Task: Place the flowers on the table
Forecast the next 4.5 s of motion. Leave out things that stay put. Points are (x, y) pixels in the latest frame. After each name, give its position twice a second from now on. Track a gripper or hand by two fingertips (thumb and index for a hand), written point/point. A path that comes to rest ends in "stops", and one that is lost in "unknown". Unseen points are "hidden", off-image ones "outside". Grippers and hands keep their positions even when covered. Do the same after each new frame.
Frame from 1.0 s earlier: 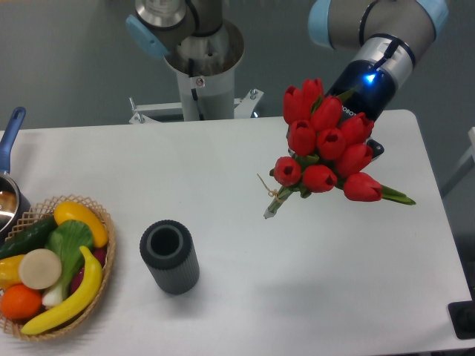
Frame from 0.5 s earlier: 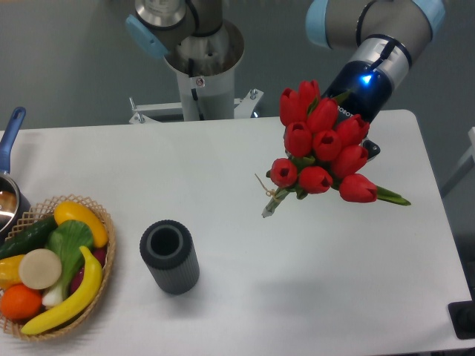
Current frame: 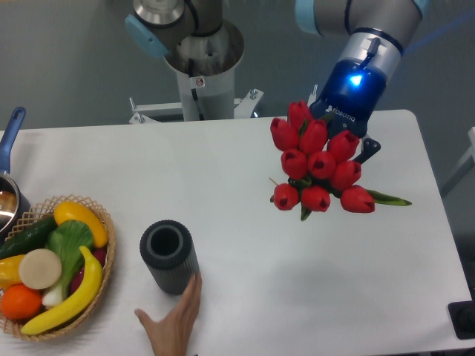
bunch of red tulips: (321, 163) (299, 197) (290, 217) (278, 225) (274, 230) (270, 235) (270, 240) (272, 243) stops
dark gray ribbed vase: (169, 257) (168, 254) (180, 277) stops
human hand: (137, 311)/(198, 274) (157, 280)/(197, 252) (165, 311)/(214, 276) outside outside outside outside outside outside outside
gripper: (317, 193)/(292, 180) (307, 205)/(286, 197) (310, 213)/(292, 206) (293, 220)/(277, 212) (285, 226)/(270, 217) (282, 229)/(268, 220) (294, 235)/(261, 214) (323, 219)/(282, 202) (346, 193)/(300, 175) (364, 143)/(328, 120)

